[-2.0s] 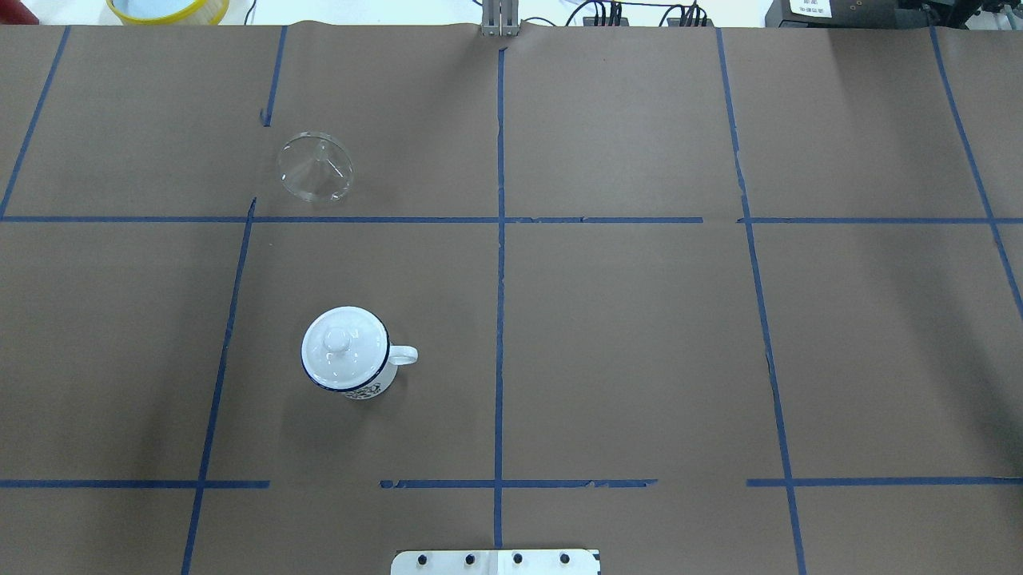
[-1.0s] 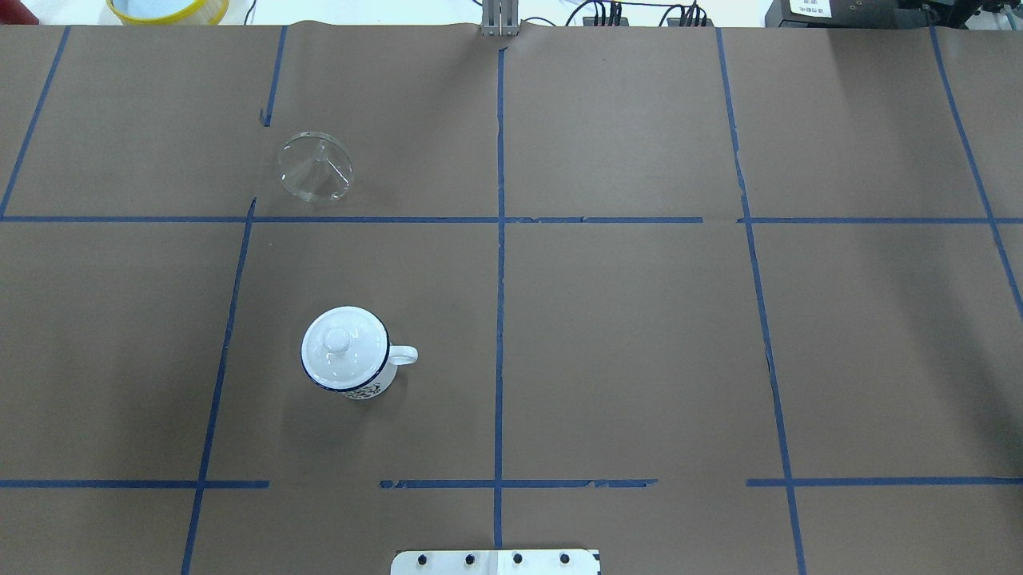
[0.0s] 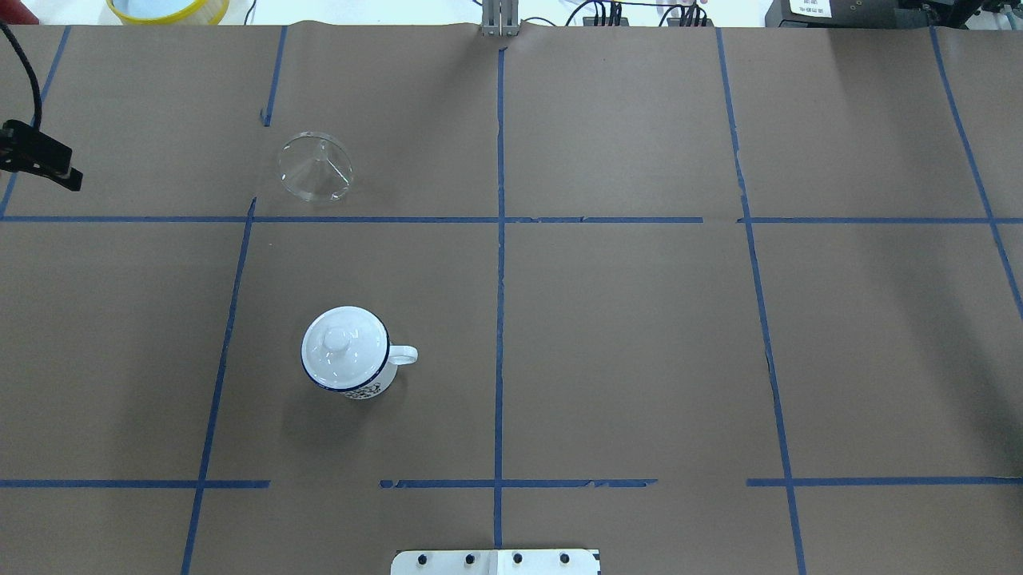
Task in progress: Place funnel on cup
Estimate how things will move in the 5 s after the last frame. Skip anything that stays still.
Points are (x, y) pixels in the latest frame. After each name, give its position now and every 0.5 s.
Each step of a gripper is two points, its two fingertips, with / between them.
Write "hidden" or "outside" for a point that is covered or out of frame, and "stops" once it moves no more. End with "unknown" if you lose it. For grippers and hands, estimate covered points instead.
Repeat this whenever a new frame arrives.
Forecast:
robot's left gripper: (4, 185)/(80, 187) (115, 250)/(191, 240) (200, 301)/(277, 284) (243, 330)/(320, 310) (277, 347)/(350, 328) (298, 347)/(359, 333) (309, 345)/(354, 335) (315, 344)/(355, 335) (317, 344)/(354, 335) (325, 343)/(355, 336) (325, 337)/(352, 331)

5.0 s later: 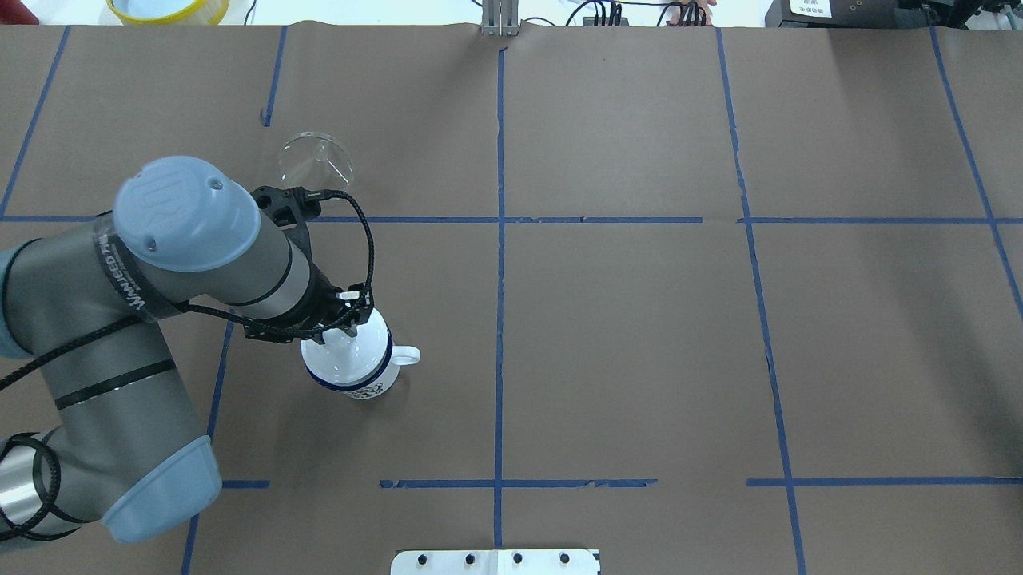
white lid with knob: (344, 342) (292, 296) (247, 298) (250, 308) (258, 319) stops
robot's left gripper: (323, 336)/(350, 329) (270, 287)/(300, 282) (218, 294)/(246, 291) (227, 302)/(252, 298) (238, 316)/(262, 313) (232, 314)/(278, 308) (207, 256)/(269, 240) (252, 207)/(301, 167) (284, 172)/(310, 120) (296, 158)/(312, 103) (308, 173)/(325, 124)

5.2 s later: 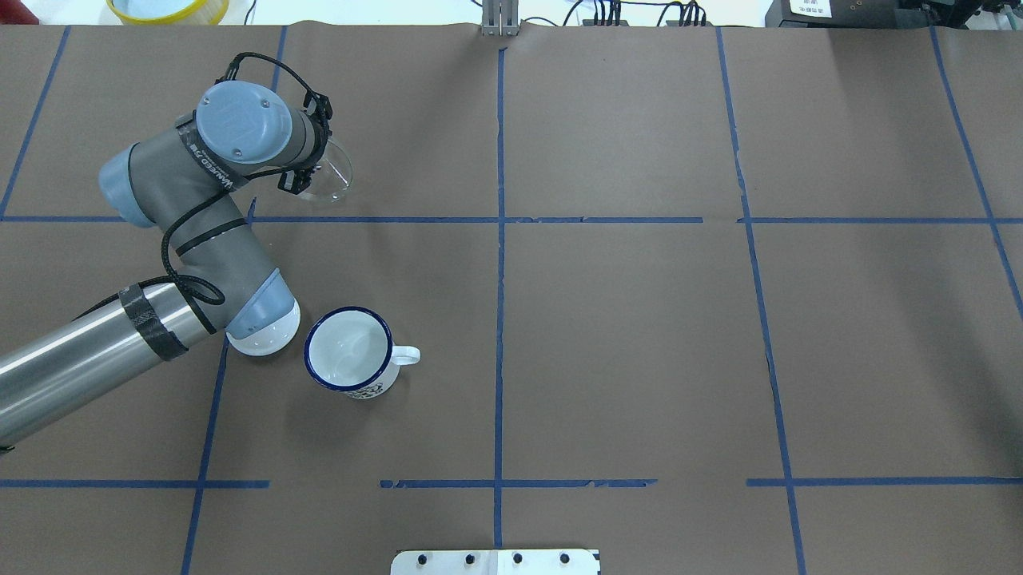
clear glass funnel: (315, 168) (309, 167) (285, 148) (271, 206) (288, 302) (311, 360) (327, 356) (335, 352) stops
robot's left gripper: (311, 169)/(324, 130) (322, 141)/(324, 135) (304, 111)/(308, 104) (283, 147)/(289, 141) (337, 296)/(345, 293) (352, 347)/(360, 345) (360, 340)/(370, 337) (346, 344)/(392, 330) (295, 288)/(372, 274) (191, 201)/(274, 198) (25, 114)/(109, 128)

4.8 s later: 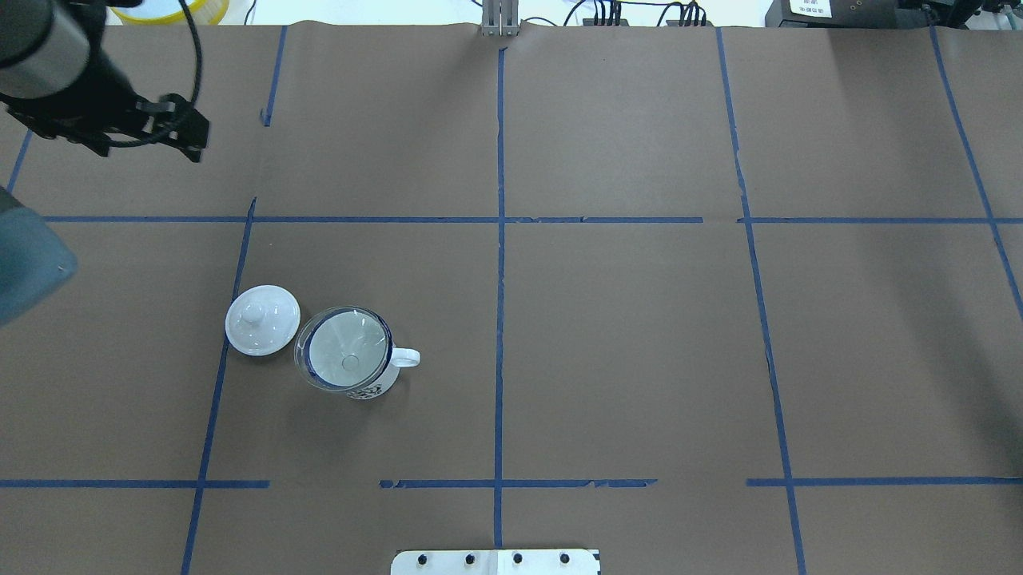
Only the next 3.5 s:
robot's left gripper: (112, 152)/(197, 158) outside/(28, 113) outside outside outside outside stops

